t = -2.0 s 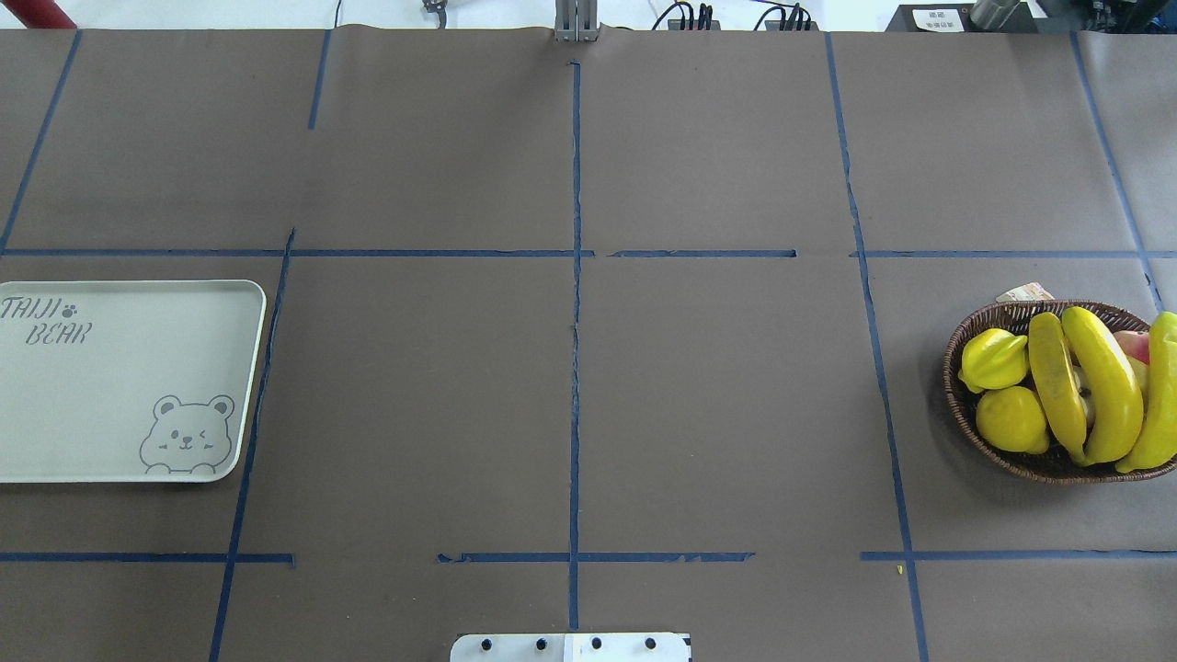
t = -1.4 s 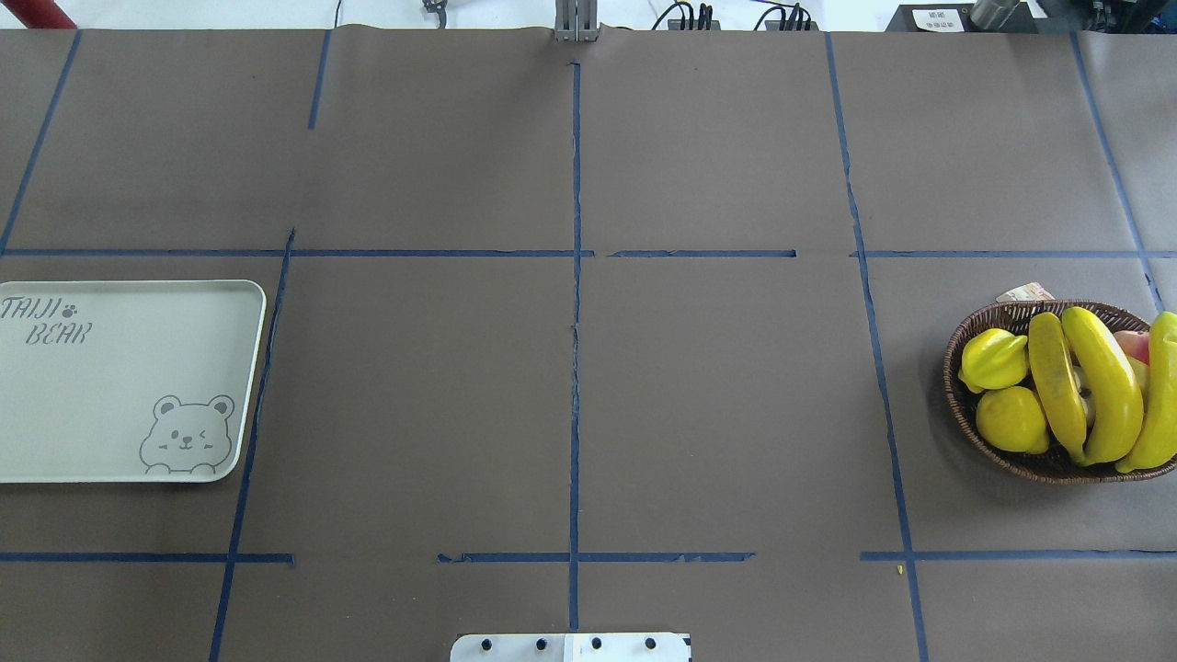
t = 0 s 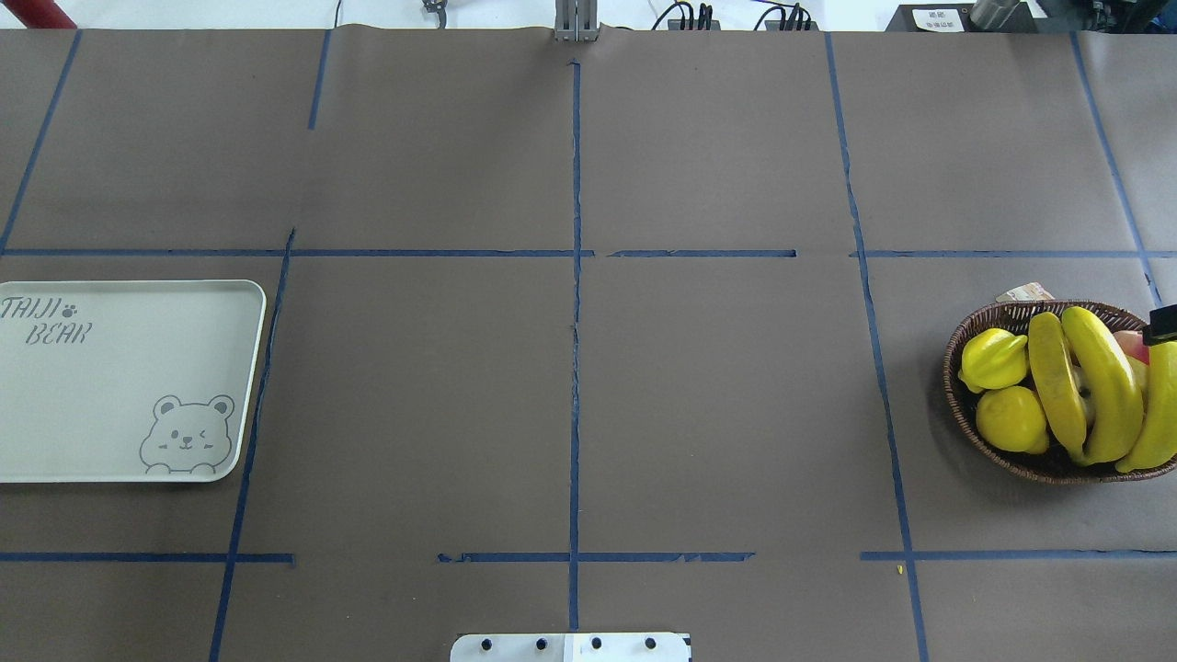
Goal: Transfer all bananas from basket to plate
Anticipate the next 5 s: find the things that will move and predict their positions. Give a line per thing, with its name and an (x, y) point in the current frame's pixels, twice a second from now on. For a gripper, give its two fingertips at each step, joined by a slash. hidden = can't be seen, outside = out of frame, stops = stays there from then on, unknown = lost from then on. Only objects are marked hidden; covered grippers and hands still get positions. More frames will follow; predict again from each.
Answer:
yellow banana: (1160, 393) (1161, 393) (1162, 393) (1164, 391) (1165, 383) (1156, 359) (1070, 309) (903, 282) (761, 274) (645, 274) (568, 283)
robot's left gripper: outside outside outside outside outside outside outside outside (50, 205)/(114, 204) (272, 228)/(334, 216) (387, 215)/(451, 189)
robot's right gripper: (1139, 348)/outside (1142, 370)/outside (1154, 383)/outside (1157, 389)/outside (1160, 382)/outside outside (1041, 298)/(1076, 293) (883, 264)/(916, 263) (741, 259)/(771, 263) (620, 260)/(647, 268) (539, 277)/(567, 285)

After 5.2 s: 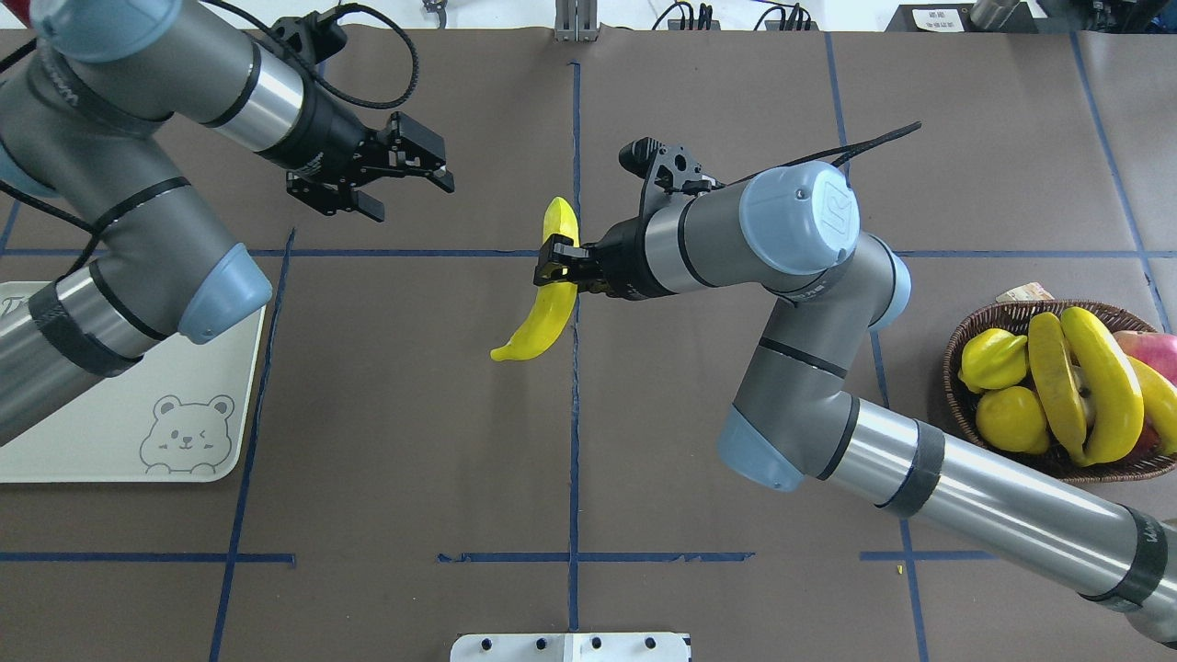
yellow banana: (546, 287) (509, 301) (506, 307) (504, 309) (502, 309) (502, 309) (503, 310) (491, 307) (448, 295) (330, 302) (168, 320)
robot's left gripper: (416, 217)/(479, 188) (468, 242)/(530, 211) (489, 260)/(547, 234) (502, 260)/(551, 239) (508, 265)/(551, 246) (512, 269)/(547, 253) (517, 267)/(541, 257) (516, 266)/(540, 256) (485, 257)/(508, 246) (343, 224)/(365, 211) (185, 249)/(207, 236)
robot's right gripper: (524, 282)/(552, 290) (500, 289)/(528, 297) (497, 291)/(525, 299) (495, 293)/(523, 300) (494, 293)/(522, 300) (494, 293)/(522, 301) (495, 292)/(523, 299) (481, 282)/(544, 303) (504, 263)/(570, 288) (578, 231)/(643, 259) (706, 224)/(781, 238)

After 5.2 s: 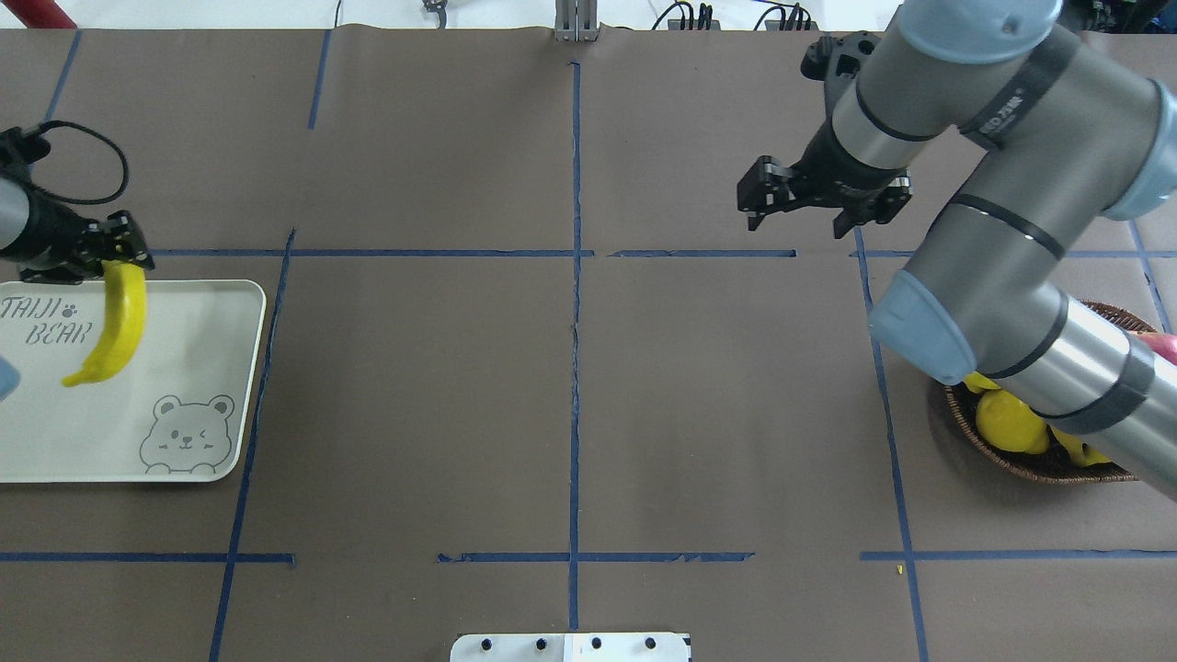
yellow banana: (116, 326) (46, 364) (28, 367) stops
robot's left gripper: (133, 272)/(157, 261) (44, 328)/(71, 321) (8, 333)/(37, 327) outside/(31, 302) outside/(37, 266) outside/(48, 254) stops
robot's right gripper: (752, 224)/(830, 232) (873, 228)/(954, 220) (906, 228)/(986, 216) (917, 230)/(997, 216) (1014, 284)/(1095, 263) (1068, 330)/(1148, 315) (1063, 359)/(1136, 353) (1089, 386)/(1158, 379) (1091, 396)/(1156, 389) (1090, 404)/(1150, 396) (1096, 403)/(1132, 398)

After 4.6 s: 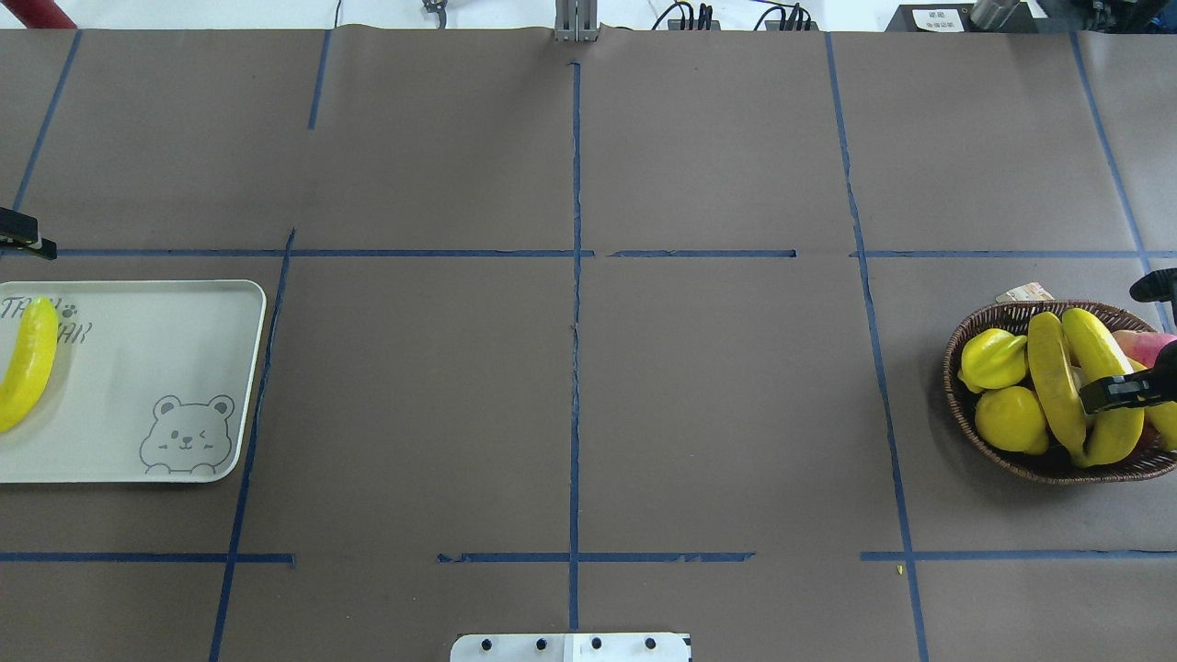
thick yellow banana: (1109, 384) (1111, 383) (1120, 358) (1131, 331) (1010, 277) (811, 238) (683, 236) (598, 258) (548, 279) (527, 291) (522, 294)
robot's left gripper: outside/(50, 253) outside/(50, 253) outside/(51, 253) outside/(52, 251) (18, 249)/(81, 230) (178, 228)/(237, 201) (327, 226)/(386, 192) (412, 212)/(472, 171) (482, 238)/(542, 195) (506, 262)/(565, 222) (520, 264)/(567, 233)
robot's right gripper: (1090, 404)/(1148, 397) (1096, 402)/(1132, 397) (1107, 396)/(1144, 392) (1132, 353)/(1172, 347) (995, 283)/(1030, 278) (779, 248)/(813, 250) (672, 241)/(702, 247) (579, 266)/(609, 274) (528, 297)/(558, 303) (512, 300)/(543, 307) (508, 300)/(539, 307)

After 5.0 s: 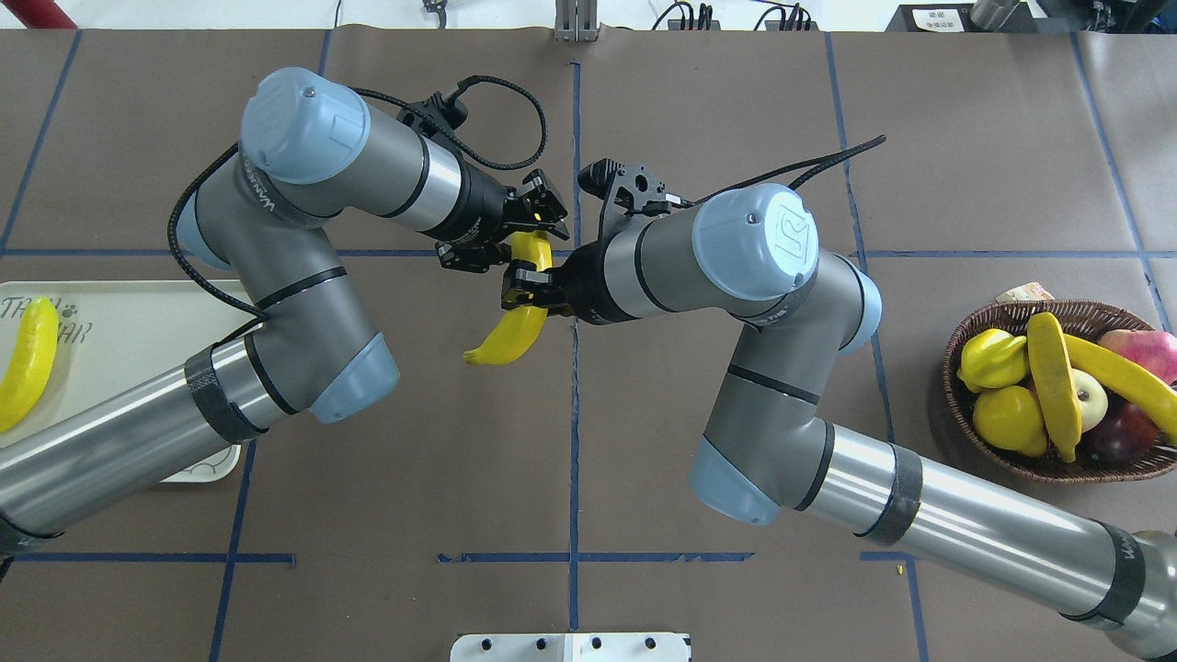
thick yellow banana: (522, 294) (524, 296) (524, 296) (514, 296) (460, 287) (357, 280) (201, 331) (102, 370) (56, 375) (61, 373) (62, 366)
robot's left gripper: (521, 264)/(566, 234) (523, 262)/(562, 236) (530, 258)/(556, 242) (528, 257)/(554, 241) (493, 248)/(517, 231) (356, 235)/(379, 217) (198, 284)/(221, 266) (98, 329)/(126, 315) (58, 331)/(87, 319) (42, 328)/(85, 310) outside/(67, 269)
robot's right gripper: (508, 300)/(540, 307) (510, 301)/(541, 308) (512, 302)/(542, 309) (500, 293)/(557, 308) (523, 272)/(591, 291) (609, 250)/(680, 269) (718, 246)/(796, 248) (761, 241)/(840, 238) (764, 242)/(843, 239) (764, 242)/(843, 239) (772, 236)/(851, 233)

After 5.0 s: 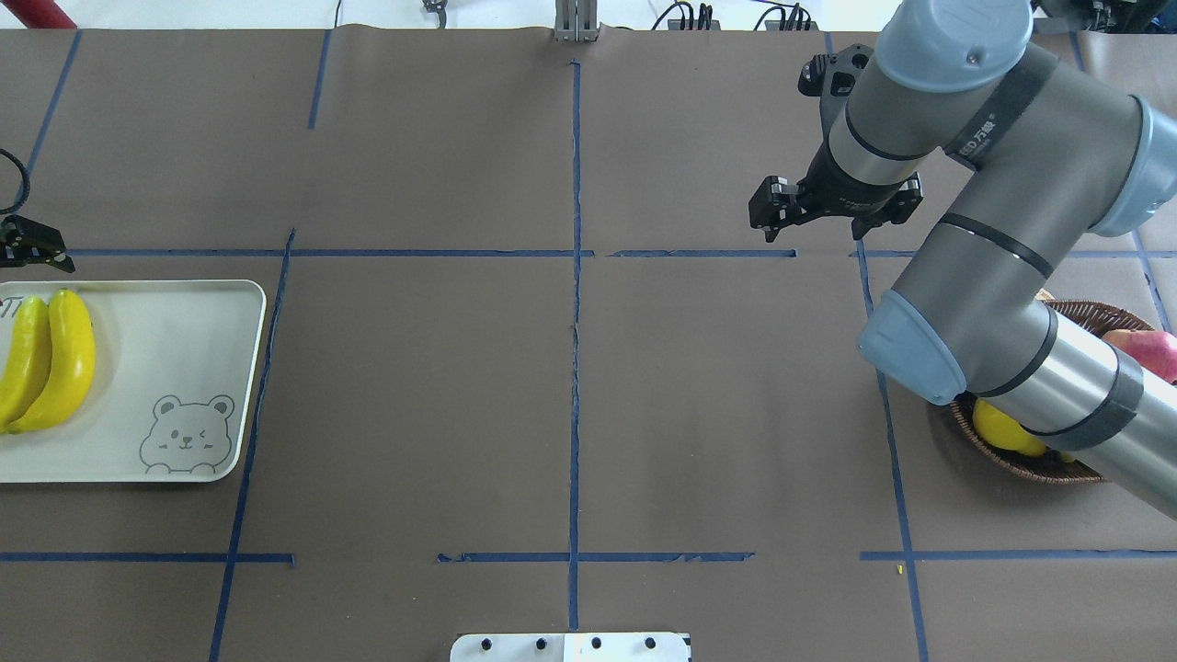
slender dark yellow banana: (1054, 386) (1054, 386) (1054, 386) (1055, 387) (1059, 387) (1063, 388) (1071, 388) (1066, 367) (989, 341) (828, 303) (661, 294)
robot's left gripper: outside/(67, 268) (25, 275)/(92, 248) (42, 260)/(108, 235) (43, 260)/(109, 236) (43, 260)/(109, 236) (44, 261)/(109, 236) (46, 262)/(112, 237) (51, 259)/(116, 234) (91, 254)/(155, 228) (205, 242)/(265, 209) (323, 243)/(380, 201)
robot's right gripper: (773, 236)/(853, 233) (877, 247)/(957, 233) (1010, 314)/(1093, 295) (1014, 360)/(1095, 338) (1031, 382)/(1102, 360) (1042, 386)/(1092, 369) (1051, 383)/(1086, 371) (1060, 367)/(1099, 353) (925, 318)/(963, 309) (759, 275)/(792, 274) (634, 279)/(661, 287)

